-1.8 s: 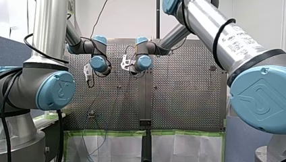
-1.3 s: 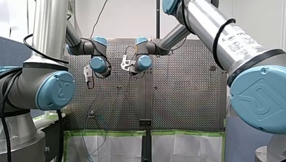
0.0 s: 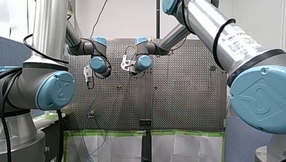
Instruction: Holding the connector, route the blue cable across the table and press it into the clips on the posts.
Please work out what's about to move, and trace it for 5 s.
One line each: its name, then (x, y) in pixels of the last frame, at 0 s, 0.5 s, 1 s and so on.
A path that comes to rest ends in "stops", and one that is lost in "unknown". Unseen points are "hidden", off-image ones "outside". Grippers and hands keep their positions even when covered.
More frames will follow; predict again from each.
thin blue cable with connector: (103, 118) (103, 117) (103, 118) (103, 118) (103, 117) (103, 117) (102, 116) (102, 115) (102, 113) stops
robot's left gripper: (108, 72) (110, 70) (109, 72) (108, 76) (108, 76) (108, 80) (106, 83) (106, 83) (107, 90) stops
robot's right gripper: (131, 73) (131, 73) (131, 73) (134, 73) (135, 69) (135, 80) (134, 81) (134, 83) (136, 88) stops

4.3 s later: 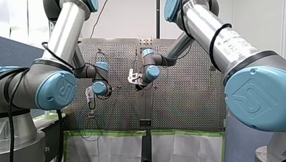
thin blue cable with connector: (101, 112) (101, 111) (102, 111) (102, 111) (103, 111) (103, 110) (103, 109) (103, 108) (103, 107) stops
robot's left gripper: (108, 91) (108, 91) (108, 87) (111, 88) (109, 88) (107, 91) (107, 89) (110, 86) (117, 87) (125, 85) (126, 84)
robot's right gripper: (137, 88) (135, 87) (136, 86) (139, 85) (141, 85) (142, 85) stops

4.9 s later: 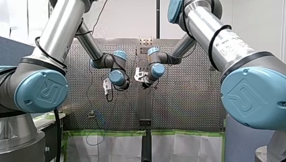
thin blue cable with connector: (102, 105) (102, 105) (102, 105) (102, 105) (102, 105) (102, 105) (102, 103) (103, 97) (104, 91) (105, 85) (106, 84)
robot's left gripper: (126, 84) (127, 88) (128, 87) (127, 88) (129, 88) (128, 85) (128, 84) (129, 75) (127, 64) (126, 47) (128, 51)
robot's right gripper: (144, 86) (144, 86) (144, 86) (145, 85) (145, 85) (145, 85) (145, 80) (146, 68) (148, 56) (150, 51) (154, 50)

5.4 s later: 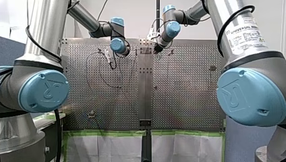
robot's left gripper: (126, 50) (128, 53) (127, 60) (125, 62) (124, 60) (126, 59) (127, 59) (130, 50) (136, 47) (141, 46) (145, 50)
robot's right gripper: (155, 51) (158, 51) (163, 52) (164, 52) (163, 50) (160, 53) stops

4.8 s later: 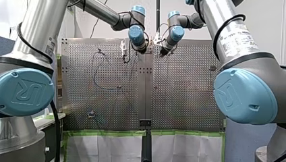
robot's left gripper: (144, 49) (146, 53) (146, 50) (146, 53) (147, 55) (147, 55) (145, 54) (145, 53) (145, 56) (146, 62) (143, 69)
robot's right gripper: (161, 54) (162, 54) (161, 54) (161, 54) (161, 54) (161, 54) (161, 55) (161, 55) (160, 57) (158, 64) (160, 70)

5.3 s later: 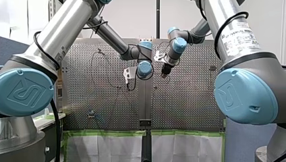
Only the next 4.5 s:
robot's left gripper: (143, 73) (143, 82) (148, 87) (151, 86) (151, 89) (150, 87) (150, 88) (149, 85) stops
robot's right gripper: (163, 74) (165, 80) (165, 82) (167, 84) (168, 86) (169, 87) (170, 89) (172, 87) stops

